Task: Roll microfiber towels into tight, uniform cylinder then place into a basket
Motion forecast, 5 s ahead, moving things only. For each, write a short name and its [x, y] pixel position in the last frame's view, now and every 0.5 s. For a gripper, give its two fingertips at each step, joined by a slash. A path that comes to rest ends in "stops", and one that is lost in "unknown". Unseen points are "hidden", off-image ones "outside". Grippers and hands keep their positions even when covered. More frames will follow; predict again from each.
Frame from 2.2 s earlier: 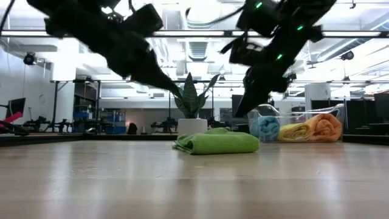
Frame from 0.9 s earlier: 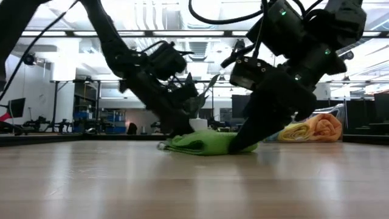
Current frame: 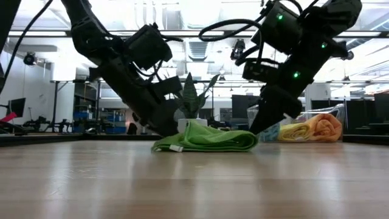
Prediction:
green microfiber towel: [205, 139] [205, 142] [205, 143] [205, 141] [207, 142] [207, 142] [207, 142] [207, 142] [209, 142] [232, 141] [270, 138]
robot's left gripper: [183, 144]/[183, 144] [200, 95]/[200, 95] [221, 131]/[221, 131] [209, 144]/[209, 144] [209, 114]/[209, 114] [207, 144]/[207, 144] [205, 149]/[205, 149] [205, 149]/[205, 149] [204, 151]/[204, 151] [218, 135]/[218, 135] [226, 115]/[226, 115]
robot's right gripper: [249, 135]/[249, 135] [242, 126]/[242, 126] [231, 133]/[231, 133] [236, 149]/[236, 149] [238, 143]/[238, 143] [238, 143]/[238, 143] [246, 111]/[247, 113] [245, 131]/[259, 142] [231, 138]/[245, 148] [251, 145]/[251, 145] [308, 133]/[308, 133]

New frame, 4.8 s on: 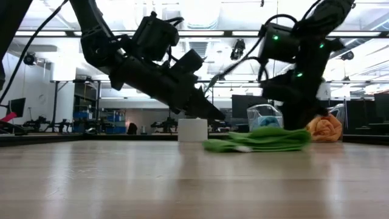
green microfiber towel: [260, 140] [286, 136] [277, 136] [271, 134] [268, 136] [266, 140] [265, 141] [263, 141] [263, 141] [264, 141] [269, 137]
robot's left gripper: [224, 119]/[224, 119] [243, 120]/[243, 120] [271, 121]/[271, 121] [277, 138]/[277, 138] [272, 143]/[272, 143] [272, 143]/[272, 143] [267, 135]/[267, 135] [264, 145]/[264, 145] [263, 149]/[263, 149] [263, 149]/[263, 149] [266, 144]/[266, 144]
robot's right gripper: [280, 143]/[280, 143] [306, 125]/[306, 125] [295, 124]/[295, 124] [286, 121]/[286, 121] [255, 113]/[255, 113] [282, 118]/[282, 118] [296, 122]/[296, 122] [294, 130]/[294, 130] [287, 131]/[296, 135] [281, 136]/[292, 143] [282, 129]/[282, 130]

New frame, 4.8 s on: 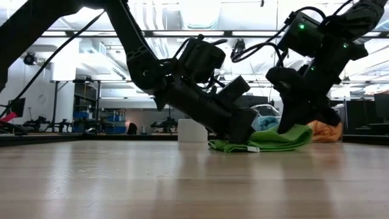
green microfiber towel: [264, 139] [277, 135] [277, 132] [276, 132] [278, 134] [274, 135] [272, 135] [269, 135] [266, 135] [262, 134] [258, 135]
robot's left gripper: [262, 150]/[262, 150] [268, 134]/[268, 134] [267, 141]/[267, 141] [270, 149]/[270, 149] [270, 150]/[270, 150] [270, 150]/[270, 150] [268, 131]/[268, 131] [268, 122]/[268, 122] [272, 137]/[272, 137] [269, 142]/[269, 142] [266, 138]/[266, 138]
robot's right gripper: [281, 134]/[282, 136] [291, 122]/[291, 122] [291, 121]/[291, 121] [281, 123]/[281, 123] [292, 122]/[292, 122] [282, 127]/[282, 126] [282, 127]/[283, 127] [279, 127]/[280, 127] [274, 126]/[274, 126] [261, 125]/[261, 125] [259, 125]/[259, 125]

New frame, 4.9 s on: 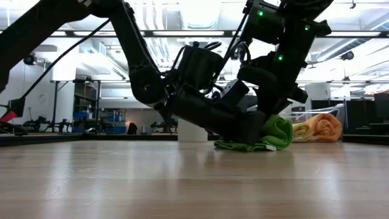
green microfiber towel: [258, 135] [256, 135] [255, 135] [252, 134] [250, 134] [251, 134] [248, 134] [247, 133] [246, 134] [242, 133] [240, 133]
robot's left gripper: [267, 139]/[267, 139] [263, 134]/[263, 134] [251, 127]/[251, 127] [213, 130]/[213, 130] [204, 146]/[204, 146] [217, 153]/[217, 153] [217, 155]/[217, 155] [212, 158]/[212, 158] [210, 156]/[210, 156] [207, 140]/[207, 140] [199, 127]/[199, 127]
robot's right gripper: [259, 125]/[259, 125] [259, 125]/[259, 125] [259, 125]/[259, 125] [255, 124]/[255, 124] [254, 124]/[254, 124] [253, 125]/[253, 125] [244, 125]/[245, 125] [240, 123]/[245, 125] [239, 121]/[243, 122] [239, 121]/[241, 121] [237, 120]/[239, 121]

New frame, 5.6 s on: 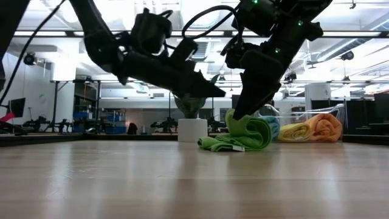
green microfiber towel: [238, 133] [237, 135] [236, 137] [234, 137] [232, 136] [231, 137] [230, 138] [229, 139] stops
robot's left gripper: [224, 94]/[224, 94] [243, 101]/[243, 101] [233, 124]/[233, 124] [223, 136]/[223, 136] [222, 136]/[222, 136] [222, 136]/[222, 136] [205, 123]/[205, 123] [231, 101]/[231, 101] [229, 131]/[229, 131] [226, 142]/[226, 142] [226, 143]/[226, 143]
robot's right gripper: [236, 118]/[238, 120] [236, 118]/[238, 121] [237, 118]/[239, 121] [244, 123]/[243, 122] [239, 90]/[238, 93] [226, 135]/[226, 135] [228, 139]/[228, 139] [227, 138]/[227, 138] [226, 138]/[226, 138] [226, 138]/[226, 138] [226, 130]/[226, 130]

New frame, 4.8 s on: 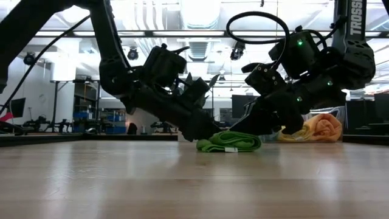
green microfiber towel: [229, 142] [227, 139] [226, 138] [227, 138] [227, 138] [230, 138] [265, 137] [277, 134] [274, 134] [272, 134] [269, 133]
robot's left gripper: [226, 142]/[226, 142] [224, 143]/[224, 143] [224, 143]/[224, 143] [224, 143]/[224, 143] [224, 142]/[224, 142] [222, 135]/[222, 135] [219, 107]/[219, 107] [248, 118]/[248, 118] [264, 127]/[264, 127] [263, 131]/[263, 131] [259, 138]/[259, 138]
robot's right gripper: [226, 136]/[226, 136] [229, 119]/[229, 119] [252, 94]/[252, 95] [244, 123]/[256, 134] [230, 132]/[244, 144] [237, 140]/[243, 144] [280, 134]/[280, 134] [286, 131]/[286, 131] [284, 130]/[284, 130] [281, 128]/[281, 128] [274, 127]/[274, 127]

